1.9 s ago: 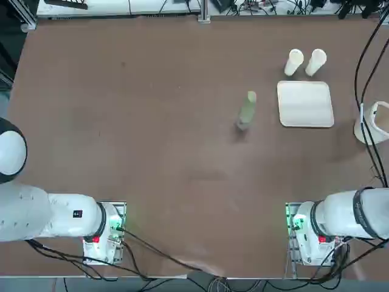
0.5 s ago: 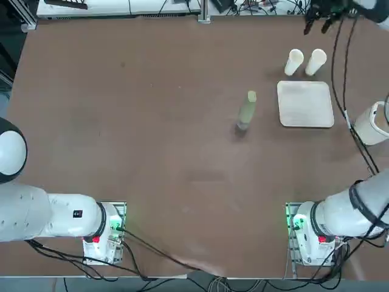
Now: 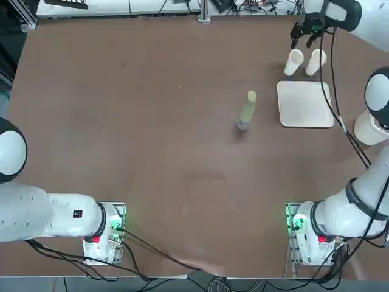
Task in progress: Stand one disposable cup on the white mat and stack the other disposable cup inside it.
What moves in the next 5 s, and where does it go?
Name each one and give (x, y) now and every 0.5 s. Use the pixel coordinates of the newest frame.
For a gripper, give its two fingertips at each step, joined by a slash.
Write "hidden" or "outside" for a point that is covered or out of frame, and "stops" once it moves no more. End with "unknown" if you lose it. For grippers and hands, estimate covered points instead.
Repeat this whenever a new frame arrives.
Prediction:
white disposable cup: (294, 62) (294, 62) (294, 62) (298, 67) (303, 71) (308, 75) (308, 83) (308, 90) (308, 96) stops
right gripper: (292, 47)/(308, 47) (288, 54)/(303, 53) (284, 63)/(298, 62) (289, 67)/(301, 65) (295, 71)/(303, 69) (300, 75)/(306, 72) (300, 83)/(308, 81) (299, 91)/(309, 90) (300, 92)/(312, 92) (305, 72)/(321, 72) (306, 60)/(324, 60)

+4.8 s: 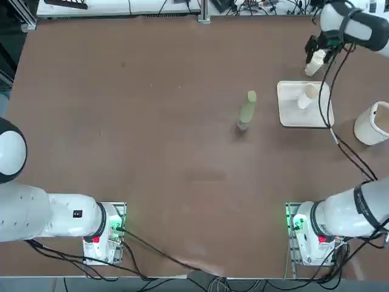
white disposable cup: (316, 62) (316, 62) (316, 62) (316, 62) (316, 62) (318, 61) (324, 56) (332, 60) (326, 76) (325, 82) (323, 84)
right gripper: (307, 63)/(325, 62) (306, 58)/(322, 57) (305, 56)/(320, 55) (305, 59)/(318, 59) (308, 61)/(317, 59) (311, 59)/(317, 56) (317, 53)/(324, 50) (324, 56)/(332, 52) (317, 74)/(325, 69) (316, 79)/(324, 75) (315, 80)/(322, 77)

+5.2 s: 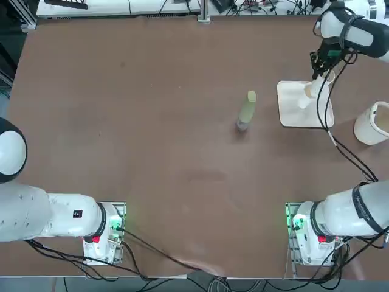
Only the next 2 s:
white disposable cup: (322, 83) (317, 86) (309, 94) stops
right gripper: (314, 79)/(321, 75) (309, 82)/(317, 78) (308, 78)/(323, 78) (329, 49)/(348, 48) (345, 27)/(368, 26)

